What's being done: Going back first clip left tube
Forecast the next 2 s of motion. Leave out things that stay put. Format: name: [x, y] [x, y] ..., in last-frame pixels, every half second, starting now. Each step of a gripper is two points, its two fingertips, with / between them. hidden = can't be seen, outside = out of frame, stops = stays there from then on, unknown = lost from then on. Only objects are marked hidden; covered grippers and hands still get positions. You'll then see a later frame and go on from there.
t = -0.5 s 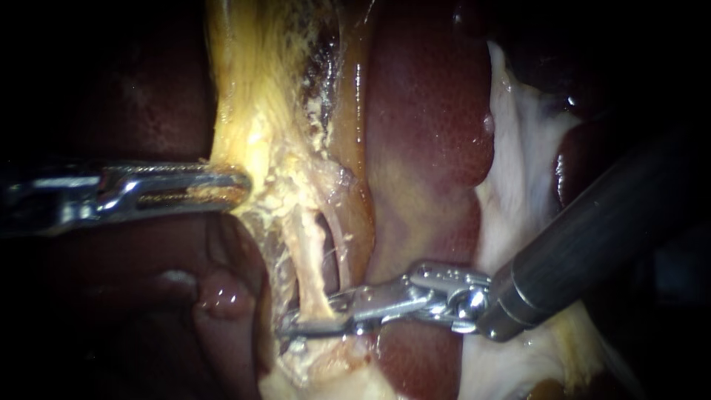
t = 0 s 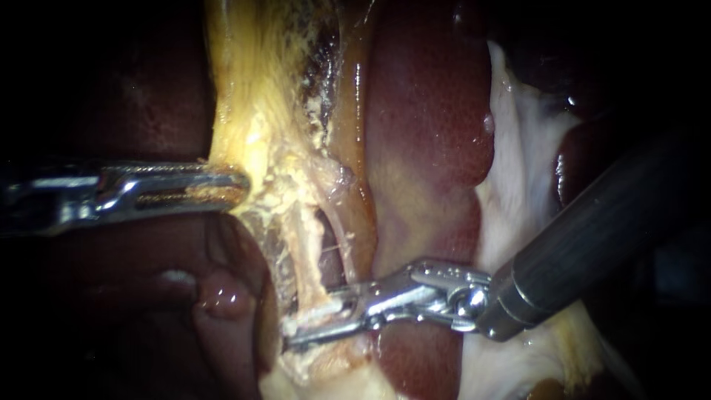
yellow gallbladder with tubes: [295, 153] [295, 153] [299, 153] [312, 154] [328, 157]
left gripper: [248, 180]/[243, 200] [245, 180]/[241, 201] [251, 180]/[247, 200] [276, 178]/[271, 198] [306, 177]/[302, 197]
right gripper: [284, 318]/[286, 346] [336, 275]/[345, 330] [394, 209]/[405, 281] [398, 201]/[408, 276] [402, 191]/[412, 268]

